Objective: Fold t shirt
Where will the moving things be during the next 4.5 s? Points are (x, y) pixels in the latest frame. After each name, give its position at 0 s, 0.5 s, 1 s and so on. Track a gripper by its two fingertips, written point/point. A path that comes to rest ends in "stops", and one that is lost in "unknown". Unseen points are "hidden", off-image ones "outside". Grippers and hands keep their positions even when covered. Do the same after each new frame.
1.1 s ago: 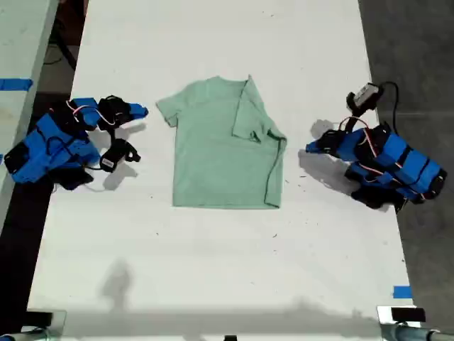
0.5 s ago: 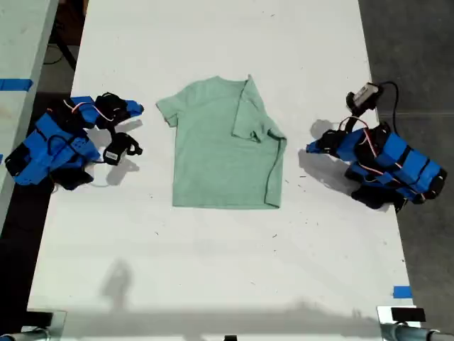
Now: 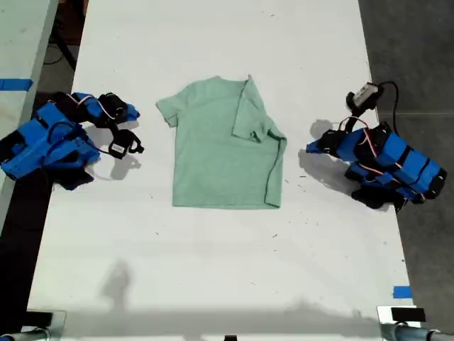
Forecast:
robot's left gripper: (136, 117)/(136, 117) (143, 97)/(145, 97) (161, 108)/(168, 108) (165, 109)/(165, 109) (195, 113)/(195, 113) (208, 117)/(213, 118) (194, 72)/(197, 71) (157, 115)/(157, 115) (149, 116)/(149, 116) (149, 115)/(149, 115)

